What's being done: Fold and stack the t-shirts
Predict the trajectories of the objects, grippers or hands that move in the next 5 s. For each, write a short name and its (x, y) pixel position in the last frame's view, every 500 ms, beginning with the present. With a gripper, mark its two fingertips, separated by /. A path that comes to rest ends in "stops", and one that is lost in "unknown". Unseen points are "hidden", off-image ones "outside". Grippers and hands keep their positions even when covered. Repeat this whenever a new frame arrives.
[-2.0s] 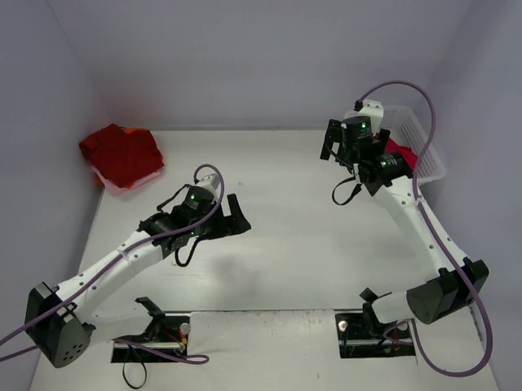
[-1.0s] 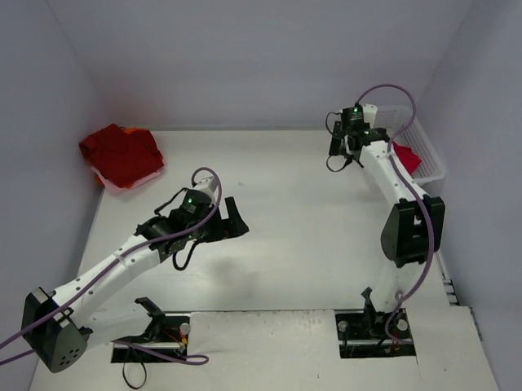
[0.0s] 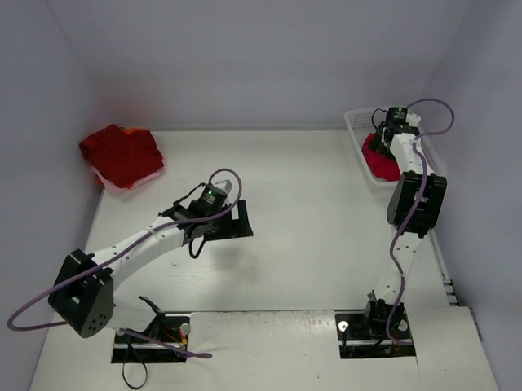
crimson t-shirt: (391, 156) (391, 156) (391, 156) (396, 151) (390, 151) (361, 152) (347, 145) (332, 134) (330, 145) (300, 134) (320, 140)
left gripper: (253, 235)/(244, 200) (250, 229)/(239, 195) (250, 231)/(238, 196) (250, 229)/(237, 195) (246, 226)/(228, 193) (241, 227)/(222, 195) (238, 227)/(215, 195) (236, 224)/(209, 194) (241, 212)/(209, 186) (272, 201)/(239, 173) (281, 198)/(247, 177)
right gripper: (369, 147)/(395, 160) (380, 156)/(403, 167) (390, 162)/(397, 167) (401, 140)/(406, 144) (387, 140)/(391, 143) (346, 147)/(351, 149) (337, 142)/(341, 144) (361, 102)/(362, 106) (332, 105)/(333, 109) (324, 101)/(326, 106) (326, 98)/(328, 102)

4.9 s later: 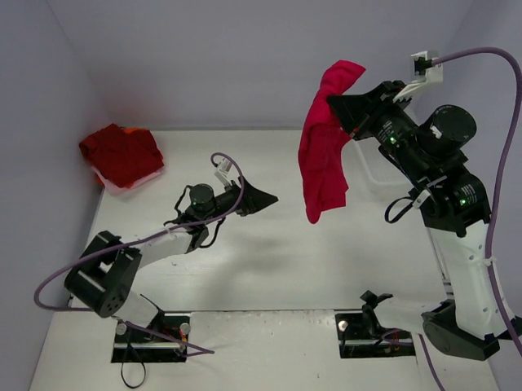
crimson t-shirt: (325, 140) (297, 139) (314, 145) (311, 147) (313, 146) (315, 145) (309, 149) (292, 156) (271, 179) (234, 200) (238, 204)
left gripper: (278, 199)/(243, 178) (291, 196)/(261, 174) (288, 192)/(255, 174) (302, 192)/(274, 173) (304, 195)/(277, 176) (308, 199)/(285, 182) (285, 190)/(275, 181) (247, 176)/(245, 173) (226, 163)/(225, 160) (222, 150)/(220, 148) (218, 152)/(216, 149)
right gripper: (327, 97)/(329, 101) (322, 101)/(324, 105) (320, 104)/(321, 108) (321, 106)/(322, 110) (321, 106)/(323, 110) (322, 106)/(324, 110) (323, 109)/(325, 114) (320, 122)/(321, 126) (307, 151)/(322, 165) (286, 195)/(309, 206) (235, 247)/(257, 242)

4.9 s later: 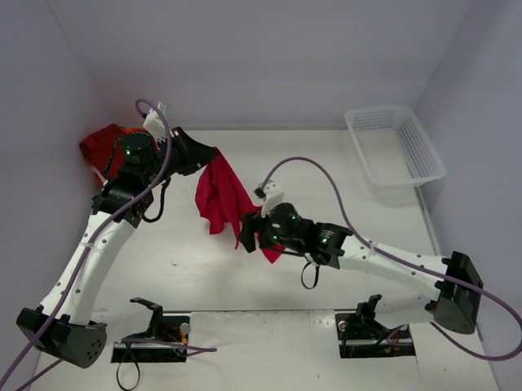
left gripper: (219, 152)/(217, 149) (214, 153)/(212, 150) (210, 152)/(208, 149) (207, 152)/(206, 148) (205, 151)/(204, 148) (204, 152)/(202, 149) (198, 151)/(196, 148) stops
right gripper: (243, 247)/(263, 247) (202, 247)/(234, 224) (201, 242)/(235, 221) (202, 244)/(234, 226) (201, 251)/(232, 232) (197, 254)/(226, 235) (205, 249)/(240, 230) (203, 246)/(239, 228) (190, 254)/(224, 235) (183, 257)/(213, 239) (195, 243)/(212, 235)

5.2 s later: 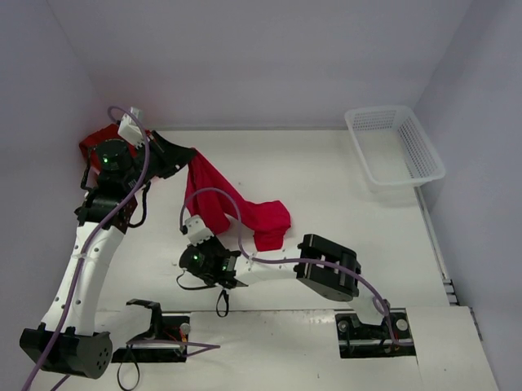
crimson t-shirt: (231, 204) (233, 212) (235, 219) (238, 223) (242, 220) stops
left gripper: (197, 152)/(195, 149) (199, 153)/(182, 143) (202, 154)/(169, 137) (205, 156)/(160, 137) (209, 162)/(161, 147) (219, 181)/(208, 168) (231, 185)/(219, 169) (235, 184)/(219, 167) (237, 180)/(225, 165) (237, 176)/(229, 166) (235, 171)/(232, 167)
right gripper: (200, 237)/(212, 234) (214, 218)/(223, 216) (228, 199)/(234, 199) (239, 180)/(242, 182) (244, 164)/(247, 167) (239, 159)/(241, 163) (237, 163)/(240, 166) (237, 164)/(240, 167) (237, 165)/(239, 169) (237, 166)/(240, 169) (237, 171)/(243, 174)

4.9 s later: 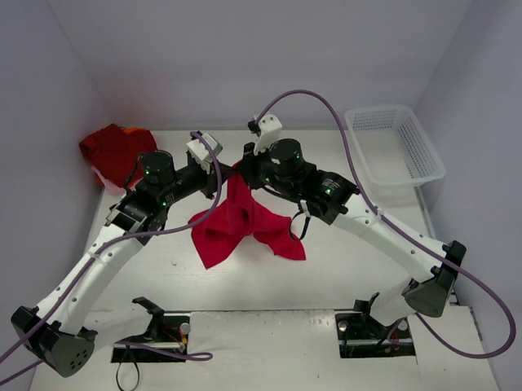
crimson t-shirt: (242, 219) (242, 227) stops
left gripper: (237, 171)/(233, 168) (231, 169)/(228, 165) (225, 167)/(223, 164) (237, 168)/(225, 152) (245, 177)/(229, 150) (246, 196)/(236, 165) (245, 211)/(246, 181) (240, 215)/(255, 188) (242, 223)/(268, 201) (244, 229)/(272, 210) (251, 234)/(280, 217)
right gripper: (238, 165)/(241, 169) (234, 194)/(252, 190) (244, 202)/(262, 198) (252, 223)/(270, 220) (257, 236)/(276, 234) (265, 231)/(284, 231) (276, 224)/(296, 226) (279, 225)/(298, 226) (286, 223)/(304, 225) (294, 221)/(313, 224) (303, 219)/(322, 222)

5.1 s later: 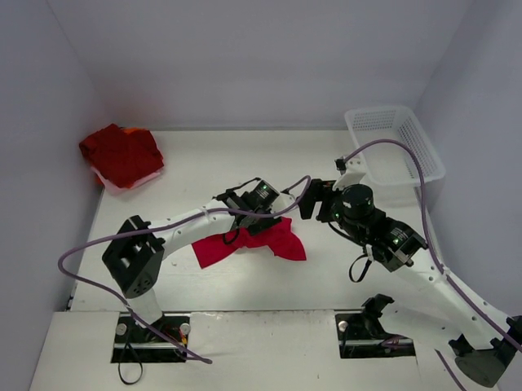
left gripper: (252, 235)/(281, 218) (256, 231)/(285, 217) (262, 226)/(285, 213) (263, 234)/(289, 219) (264, 244)/(293, 227) (262, 247)/(291, 230) (260, 241)/(283, 226) (256, 231)/(267, 223) (252, 219)/(256, 217) (238, 202)/(241, 200) (222, 186)/(225, 185)
right gripper: (304, 218)/(323, 222) (308, 218)/(326, 222) (308, 218)/(326, 222) (308, 219)/(326, 223) (308, 221)/(325, 223) (307, 222)/(325, 224) (307, 223)/(325, 227) (306, 225)/(324, 228) (305, 227)/(324, 230) (302, 234)/(320, 236) (295, 235)/(313, 237)

